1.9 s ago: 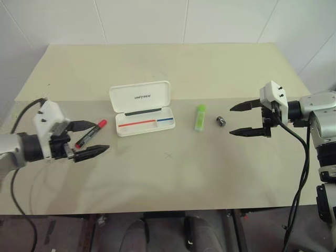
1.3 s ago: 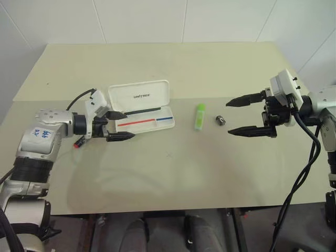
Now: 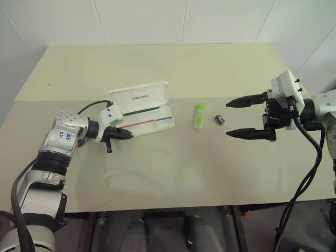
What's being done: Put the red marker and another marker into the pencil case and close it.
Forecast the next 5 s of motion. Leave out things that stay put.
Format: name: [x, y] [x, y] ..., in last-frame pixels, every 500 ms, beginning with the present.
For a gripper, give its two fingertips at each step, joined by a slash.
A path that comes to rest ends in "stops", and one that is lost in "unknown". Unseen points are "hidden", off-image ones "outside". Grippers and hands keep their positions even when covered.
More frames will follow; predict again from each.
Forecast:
white pencil case: [141, 109] [148, 116] [172, 145] [170, 143] [169, 143] [170, 139] [169, 142] [169, 142] [174, 142] stops
red-capped marker: [91, 133] [91, 133] [91, 133] [91, 133] [91, 133] [91, 133] [91, 133] [91, 133] [96, 131] [102, 130] [124, 136]
left gripper: [131, 133]/[133, 137] [138, 140]/[140, 144] [153, 168]/[155, 172] [154, 168]/[155, 171] [155, 164]/[156, 180] [155, 151]/[156, 180] [95, 111]/[110, 135] [77, 126]/[94, 141] [85, 124]/[101, 137] [102, 128]/[106, 131] [123, 133]/[126, 138]
right gripper: [225, 106]/[225, 133] [226, 104]/[225, 132] [225, 104]/[225, 132] [223, 107]/[224, 134] [222, 108]/[222, 135] [219, 109]/[221, 137] [215, 110]/[218, 137] [201, 112]/[206, 143] [187, 114]/[185, 141] [187, 121]/[186, 148] [195, 123]/[196, 151]

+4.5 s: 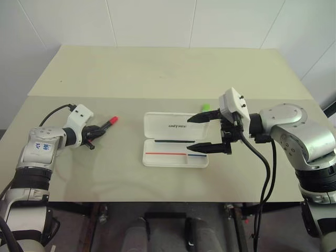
white pencil case: [176, 140] [174, 140] [172, 141] [171, 141] [171, 141] [169, 141] [166, 141] [163, 142] stops
red-capped marker: [102, 130] [124, 136] [153, 143] [165, 150] [166, 146] [165, 145] [162, 145] stops
green highlighter: [205, 117] [203, 117] [201, 116] [200, 115] [200, 115] [199, 115] [196, 115] [192, 114] [192, 114] [193, 113] [195, 113]
small dark pencil sharpener: hidden hidden [220, 119] [220, 119] [220, 119] [219, 118] [215, 117] [212, 116] stops
left gripper: [102, 128]/[106, 131] [123, 133]/[126, 138] [149, 139]/[152, 147] [162, 148]/[164, 153] [164, 145]/[166, 154] [162, 135]/[166, 152] [152, 114]/[163, 133] [142, 94]/[159, 114] [138, 86]/[158, 107] stops
right gripper: [187, 121]/[186, 148] [195, 123]/[196, 151] [206, 127]/[209, 155] [209, 129]/[213, 158] [208, 130]/[212, 159] [207, 125]/[209, 150] [205, 112]/[201, 130] [203, 100]/[192, 109] [201, 97]/[186, 103] [200, 103]/[184, 108] [199, 105]/[185, 110]

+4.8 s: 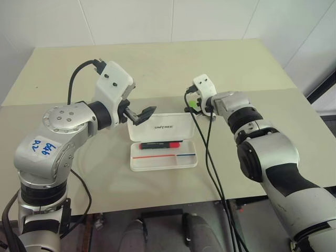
green highlighter: [193, 113] [197, 113] [200, 112] [207, 98] [201, 95] [176, 126] [157, 151] [150, 159] [150, 161] stops
small dark pencil sharpener: [212, 117] [214, 117] hidden hidden [219, 111] hidden [218, 112] stops
left gripper: [136, 86]/[156, 107] [135, 86]/[156, 106] [136, 86]/[157, 106] [137, 91]/[155, 114] [127, 105]/[142, 132] [110, 129]/[122, 157] [109, 143]/[119, 170] [109, 145]/[120, 172] [112, 144]/[122, 171] [127, 137]/[138, 163] [144, 118]/[157, 145]
right gripper: [200, 104]/[184, 110] [198, 106]/[186, 110] [198, 107]/[191, 110] [204, 92]/[198, 96] [197, 88]/[194, 96] [168, 119]/[169, 130] [149, 145]/[151, 156] [141, 154]/[143, 165] [141, 148]/[144, 167] [176, 127]/[180, 151] [214, 106]/[207, 123]

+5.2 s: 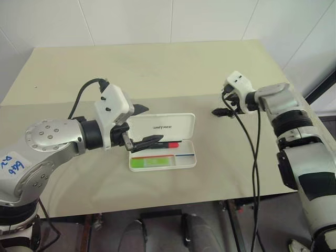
small dark pencil sharpener: [219, 112] [219, 112] [219, 112] [220, 111] [227, 127] [205, 142] [186, 157] [187, 160] stops
left gripper: [149, 109]/[164, 136] [151, 111]/[165, 137] [152, 112]/[167, 138] [151, 111]/[166, 137] [144, 113]/[159, 138] [144, 118]/[159, 143] [143, 122]/[157, 147] [138, 118]/[153, 144] [118, 95]/[135, 123] [110, 92]/[124, 112] [120, 103]/[121, 105]
right gripper: [225, 99]/[211, 112] [225, 102]/[212, 112] [225, 106]/[213, 111] [222, 108]/[216, 111] [224, 125]/[224, 130] [202, 139]/[202, 146] [183, 154]/[184, 161] [181, 148]/[186, 167] [197, 124]/[202, 146] [209, 102]/[215, 129] [212, 102]/[216, 129]

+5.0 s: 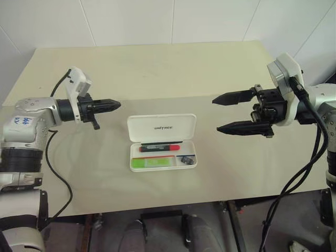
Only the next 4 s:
white pencil case: [163, 142] [163, 142] [163, 142] [163, 142] [163, 144] [163, 149] [164, 154] stops
left gripper: [120, 103]/[121, 105] [130, 106]/[131, 108] [135, 114]/[137, 116] [129, 99]/[130, 101] [138, 112]/[140, 114] [143, 124]/[144, 126] [144, 133]/[145, 135] [141, 137]/[142, 139] [139, 141]/[140, 144]
right gripper: [212, 102]/[216, 129] [212, 97]/[212, 122] [212, 96]/[212, 122] [211, 98]/[211, 123] [211, 98]/[210, 123] [212, 97]/[210, 122] [212, 98]/[210, 123] [211, 101]/[211, 126] [210, 105]/[211, 130]

